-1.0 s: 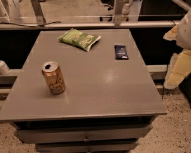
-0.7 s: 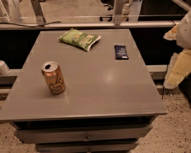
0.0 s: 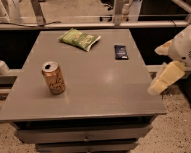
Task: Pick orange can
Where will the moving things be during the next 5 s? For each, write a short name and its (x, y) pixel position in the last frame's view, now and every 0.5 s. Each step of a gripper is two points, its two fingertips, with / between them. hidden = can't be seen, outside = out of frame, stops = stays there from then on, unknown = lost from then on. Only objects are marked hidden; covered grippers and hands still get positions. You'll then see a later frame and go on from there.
orange can: (54, 78) (54, 78) (54, 78) (54, 78) (54, 78) (54, 78) (54, 78) (52, 76) (48, 70) (45, 71) (44, 70)
robot gripper: (150, 92)/(155, 51) (125, 93)/(135, 55) (99, 94)/(114, 59) (82, 94)/(101, 61) (82, 95)/(101, 61) (72, 93)/(92, 59) (62, 92)/(82, 59) (53, 86)/(68, 63) (47, 78)/(54, 66) (44, 78)/(51, 66) (43, 77)/(50, 65)

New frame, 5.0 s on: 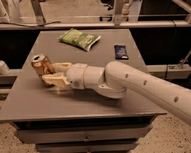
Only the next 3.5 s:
orange can: (44, 70) (46, 69) (46, 70) (46, 70) (46, 70) (44, 59) (43, 47) (42, 41)
robot gripper: (43, 77)/(50, 65) (40, 88)/(60, 60) (37, 91)/(61, 58) (36, 83)/(53, 60) (39, 76)/(48, 62) (37, 64)/(47, 52) (35, 52)/(46, 41) (33, 46)/(45, 35)

